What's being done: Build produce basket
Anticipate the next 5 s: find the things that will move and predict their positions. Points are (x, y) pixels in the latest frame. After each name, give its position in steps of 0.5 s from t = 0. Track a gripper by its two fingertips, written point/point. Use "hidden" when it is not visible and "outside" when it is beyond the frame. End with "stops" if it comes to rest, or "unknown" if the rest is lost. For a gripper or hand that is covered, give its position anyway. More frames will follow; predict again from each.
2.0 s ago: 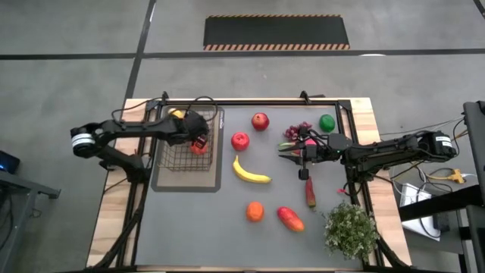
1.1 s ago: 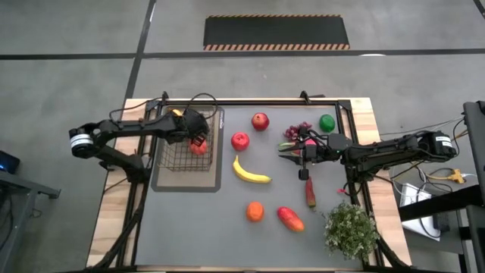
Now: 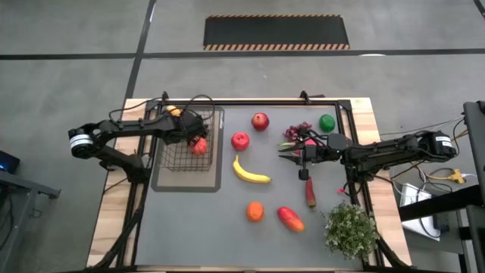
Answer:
robot's left gripper: (184, 123)/(184, 124) (186, 121)/(186, 121) (201, 128)/(201, 128) (217, 156)/(217, 157) (226, 157)/(226, 159) (235, 153)/(239, 167) (242, 139)/(247, 153) (246, 128)/(250, 142) (246, 126)/(250, 140) (244, 124)/(249, 143) (241, 128)/(245, 146)
robot's right gripper: (279, 154)/(279, 152) (279, 154)/(279, 152) (279, 155)/(279, 152) (274, 151)/(274, 144) (260, 154)/(261, 142) (265, 158)/(266, 148) (270, 161)/(270, 150) (279, 158)/(279, 146) stops

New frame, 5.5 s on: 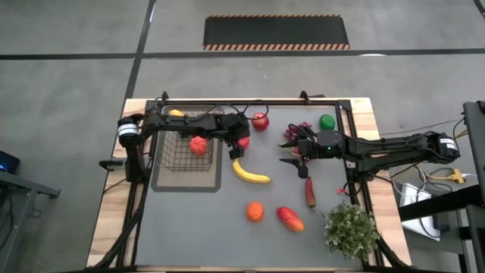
bright red apple: (240, 141) (240, 141) (242, 142) (236, 146) (202, 144) hidden hidden hidden hidden hidden (183, 145)
robot's left gripper: (242, 130)/(245, 147) (242, 132)/(245, 147) (245, 133)/(247, 147) (236, 136)/(239, 152) (199, 135)/(207, 149) (182, 138)/(191, 150) (179, 135)/(191, 143) (178, 134)/(190, 142) (179, 136)/(191, 145) (179, 136)/(192, 146) (184, 132)/(196, 143)

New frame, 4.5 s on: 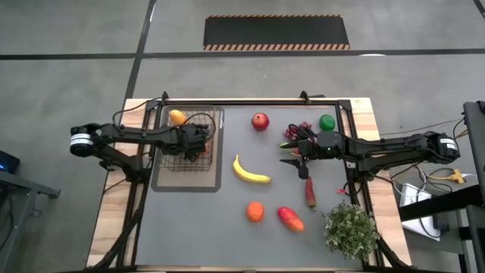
dark red apple: (260, 121) (260, 121) (260, 121) (260, 121) (260, 121) (260, 121) (260, 121) (260, 121) (260, 122) (253, 123) (239, 124)
robot's left gripper: (179, 136)/(192, 146) (184, 132)/(196, 143) (199, 127)/(210, 141) (210, 125)/(218, 143) (212, 126)/(219, 145) (209, 125)/(216, 143) (206, 123)/(214, 141) (206, 123)/(214, 141) (206, 123)/(214, 141) (204, 121)/(212, 140) (198, 121)/(205, 140)
robot's right gripper: (280, 159)/(280, 148) (280, 159)/(280, 148) (276, 153)/(277, 143) (258, 145)/(262, 134) (257, 123)/(268, 113) (253, 117)/(264, 109) (253, 118)/(264, 110) (256, 117)/(261, 113) (258, 116)/(258, 116) (257, 114)/(257, 114) (249, 115)/(249, 115)

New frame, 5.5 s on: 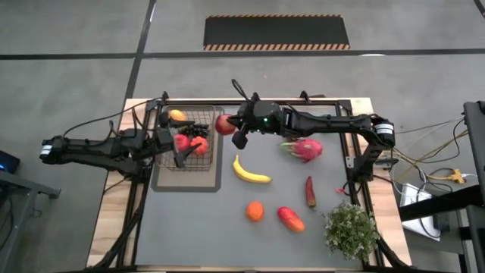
dark red apple: (225, 124) (210, 130) (200, 137) (198, 144) (198, 149) (195, 152) (187, 154) (184, 156) stops
robot's left gripper: (191, 120)/(199, 140) (183, 118)/(190, 138) stops
robot's right gripper: (228, 118)/(228, 118) (215, 123)/(215, 123) (205, 130)/(205, 130) (198, 138)/(198, 138) (197, 145)/(197, 145) (197, 147)/(197, 147) (197, 151)/(197, 144) (206, 149)/(205, 141) (230, 166)/(229, 159) (245, 175)/(245, 165) (251, 184)/(251, 173)

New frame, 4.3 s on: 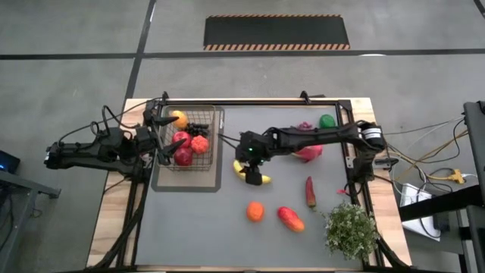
yellow banana: (249, 174) (249, 174) (248, 173) (248, 173) (239, 166) (232, 157) (233, 150) (233, 150) (232, 149) (230, 148) (199, 123)
robot's left gripper: (181, 118)/(188, 138) (181, 118)/(189, 138) (182, 119)/(189, 138) (182, 119)/(189, 138) (185, 120)/(192, 139) (197, 127)/(201, 147) (222, 138)/(225, 157) (233, 143)/(234, 162) (234, 149)/(234, 155) (232, 148)/(232, 153) (202, 124)/(204, 127)
robot's right gripper: (239, 171)/(239, 163) (251, 180)/(253, 169) (250, 181)/(251, 173) (251, 177)/(252, 175) (249, 173)/(249, 170) (238, 162)/(238, 158) (240, 160)/(240, 156) (239, 159)/(240, 156) (239, 161)/(240, 152) (244, 161)/(245, 145) (254, 154)/(256, 141)

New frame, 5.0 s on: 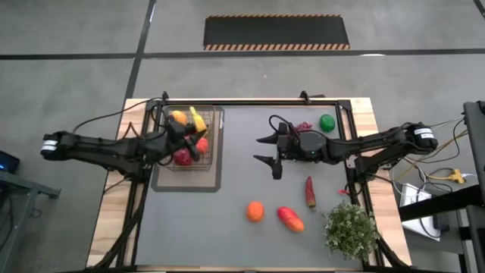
yellow banana: (199, 123) (202, 133) (205, 137) (206, 142) (206, 146) (204, 153) (202, 159) stops
robot's left gripper: (202, 124)/(204, 127) (205, 135)/(208, 138) (209, 140)/(212, 143) (209, 141)/(214, 146) (209, 141)/(215, 149) (203, 138)/(209, 148) (200, 127)/(206, 144) (193, 124)/(200, 141) (192, 124)/(199, 141) stops
robot's right gripper: (254, 154)/(256, 141) (254, 152)/(257, 140) (254, 152)/(257, 140) (254, 151)/(258, 139) (255, 152)/(258, 140) (255, 149)/(260, 138) (271, 145)/(279, 138) (285, 148)/(290, 139) (291, 155)/(294, 143) (293, 152)/(295, 144) (291, 148)/(291, 147)

